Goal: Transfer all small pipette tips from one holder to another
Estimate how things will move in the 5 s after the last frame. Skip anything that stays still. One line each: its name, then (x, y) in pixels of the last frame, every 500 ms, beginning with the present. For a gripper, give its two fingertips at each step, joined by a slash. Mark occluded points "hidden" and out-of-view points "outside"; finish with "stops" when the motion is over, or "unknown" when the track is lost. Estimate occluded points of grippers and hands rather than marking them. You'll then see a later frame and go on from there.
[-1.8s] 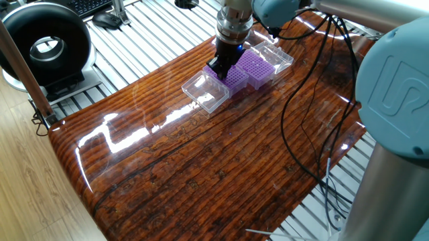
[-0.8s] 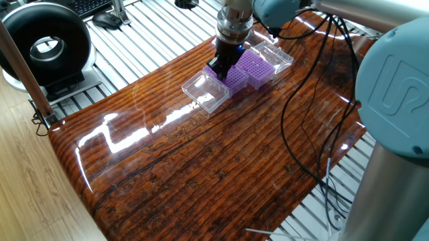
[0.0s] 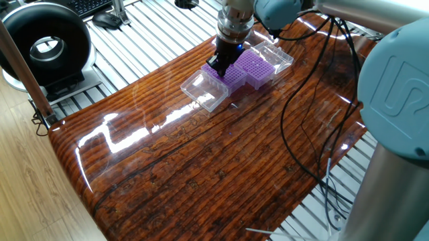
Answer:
small clear pipette tip: (221, 78) (222, 76) (222, 76) (222, 76) (229, 65) (243, 56) (252, 56) (256, 60) stops
gripper: (221, 74)/(221, 74) (221, 73)/(221, 72) (222, 71)/(223, 71) (224, 66)/(224, 66) (229, 59)/(229, 58) (241, 52)/(241, 52) (251, 52)/(251, 52) (256, 57)/(256, 56) (257, 60)/(257, 60) stops

